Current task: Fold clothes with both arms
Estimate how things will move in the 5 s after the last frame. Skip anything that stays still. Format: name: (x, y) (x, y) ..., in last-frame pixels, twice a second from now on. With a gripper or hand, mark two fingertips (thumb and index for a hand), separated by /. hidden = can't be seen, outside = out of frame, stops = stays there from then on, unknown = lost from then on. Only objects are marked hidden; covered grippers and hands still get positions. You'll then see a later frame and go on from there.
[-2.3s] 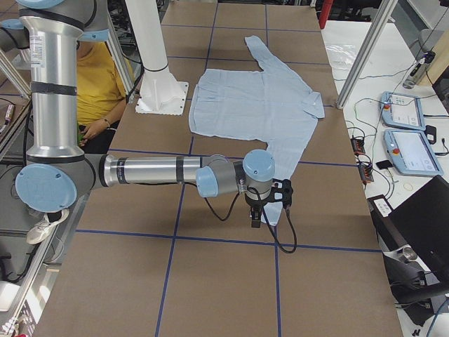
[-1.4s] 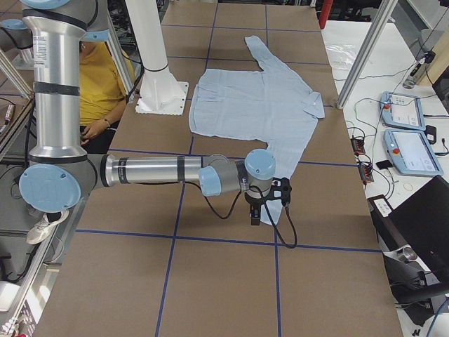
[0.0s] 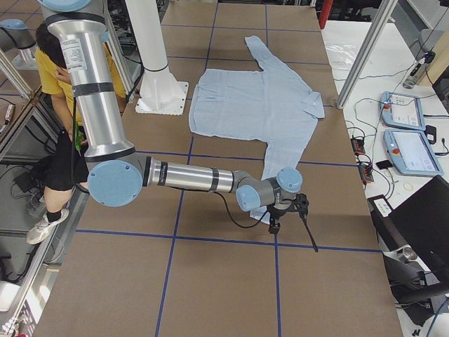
light blue shirt: (261, 112) (261, 112) (261, 112) (261, 112) (261, 112) (261, 111) (260, 111) (260, 109) (260, 107) (258, 105) (257, 103)
hand on the right: (58, 69)/(55, 75) (58, 72)/(55, 78) (59, 75)/(56, 81) (59, 77)/(56, 83) (62, 85)/(60, 92) (69, 103)/(68, 112) (75, 121)/(75, 132) (79, 132)/(80, 144) stops
robot's right gripper: (270, 211)/(271, 230) (271, 209)/(270, 227) (273, 209)/(271, 225) (274, 211)/(271, 225) (273, 214)/(271, 225) (272, 218)/(272, 219) (280, 202)/(280, 203) (284, 168)/(284, 168) (286, 127)/(286, 128) (287, 98)/(287, 98) (281, 87)/(281, 88)

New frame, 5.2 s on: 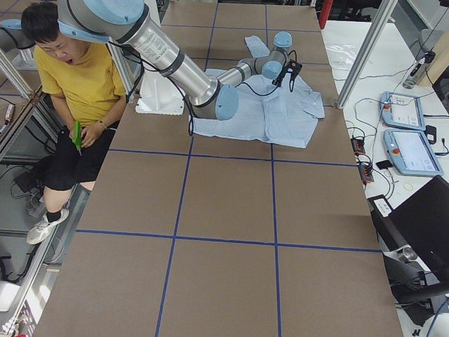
robot's left gripper: outside outside outside (255, 8)/(252, 13) (253, 26)/(250, 30) (254, 32)/(253, 36) (255, 35)/(254, 39) (255, 37)/(254, 40) (254, 37)/(253, 39) (258, 39)/(258, 39) (265, 52)/(265, 52)
robot's right gripper: (279, 86)/(279, 86) (278, 84)/(277, 85) (277, 81)/(275, 83) (278, 75)/(272, 82) (279, 76)/(270, 88) (279, 82)/(269, 95) (279, 82)/(269, 95) (279, 82)/(269, 95) (279, 82)/(269, 95) (279, 82)/(269, 95) (282, 90)/(271, 103)

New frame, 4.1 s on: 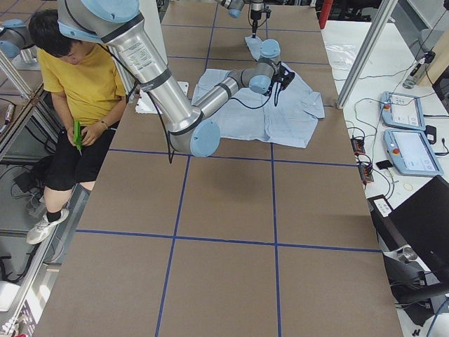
robot's left gripper: (254, 38)/(253, 39) (260, 40)/(260, 40) (265, 60)/(265, 60) (268, 89)/(268, 89) (263, 105)/(263, 105) (262, 106)/(264, 107) (255, 93)/(261, 95) (256, 77)/(260, 79) (264, 70)/(267, 72) stops
robot's right gripper: (279, 82)/(269, 95) (280, 83)/(269, 96) (283, 94)/(272, 107) (286, 108)/(275, 122) (284, 123)/(274, 138) (284, 125)/(274, 141) (267, 117)/(257, 131) (227, 112)/(216, 122) (205, 122)/(194, 131) (201, 126)/(191, 134) (199, 130)/(193, 135)

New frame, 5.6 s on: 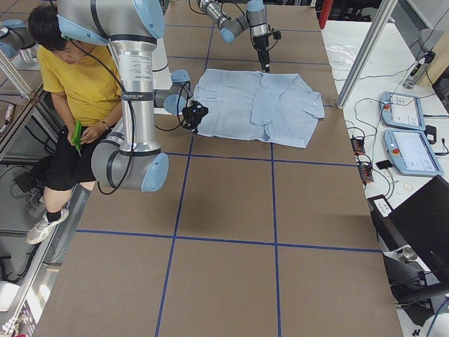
robot's left gripper: (262, 70)/(266, 72) (238, 68)/(240, 72) (220, 68)/(222, 74) (213, 67)/(214, 73) (209, 68)/(210, 74) (208, 70)/(209, 73) (208, 70)/(209, 73) (207, 68)/(207, 68) (203, 56)/(203, 56) (210, 44)/(210, 44) (238, 45)/(238, 45)
robot's right gripper: (198, 131)/(198, 131) (198, 130)/(198, 130) (198, 130)/(198, 130) (198, 130)/(198, 130) (198, 130)/(198, 130) (198, 130)/(198, 130) (198, 129)/(198, 129) (198, 129)/(198, 129) (193, 123)/(193, 123) (202, 113)/(202, 113) (232, 110)/(232, 110)

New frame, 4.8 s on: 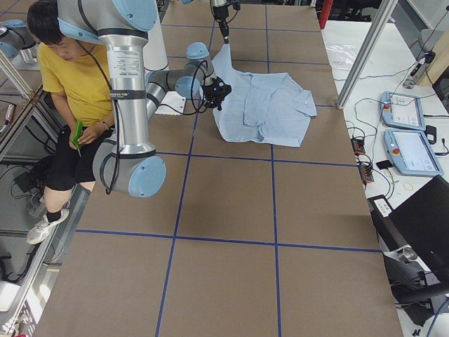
light blue shirt: (260, 105) (267, 105) (273, 106) (277, 107) stops
robot's left gripper: (227, 44)/(227, 44) (254, 47)/(254, 47) (275, 58)/(275, 58) (286, 65)/(286, 65) (288, 68)/(288, 68) stops
robot's right gripper: (220, 110)/(220, 110) (251, 111)/(251, 111) (278, 121)/(278, 121) (293, 135)/(293, 135) (295, 139)/(295, 139) (299, 132)/(293, 138) (284, 125)/(273, 136) (264, 131)/(252, 142) (260, 133)/(248, 144) (258, 134)/(246, 144) (255, 133)/(244, 142)

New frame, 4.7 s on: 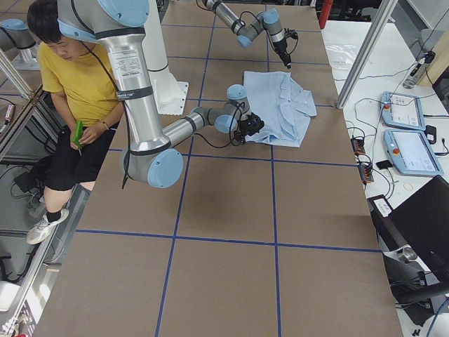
light blue shirt: (277, 108) (277, 108) (276, 108) (256, 114) (236, 119) (228, 121) stops
robot's left gripper: (286, 66)/(289, 68) (287, 66)/(289, 69) (286, 66)/(289, 69) (287, 66)/(289, 68) (282, 63)/(285, 65) (259, 64)/(262, 65) (241, 72)/(247, 74) (236, 76)/(242, 79) (234, 80)/(240, 82) (235, 83)/(240, 86) (236, 83)/(240, 85)
robot's right gripper: (258, 133)/(245, 143) (252, 136)/(245, 141) (244, 135)/(244, 135) (226, 130)/(226, 130) (184, 114)/(184, 114) (180, 108)/(170, 113) (227, 103)/(212, 113) (242, 106)/(228, 118) (244, 107)/(231, 120) stops

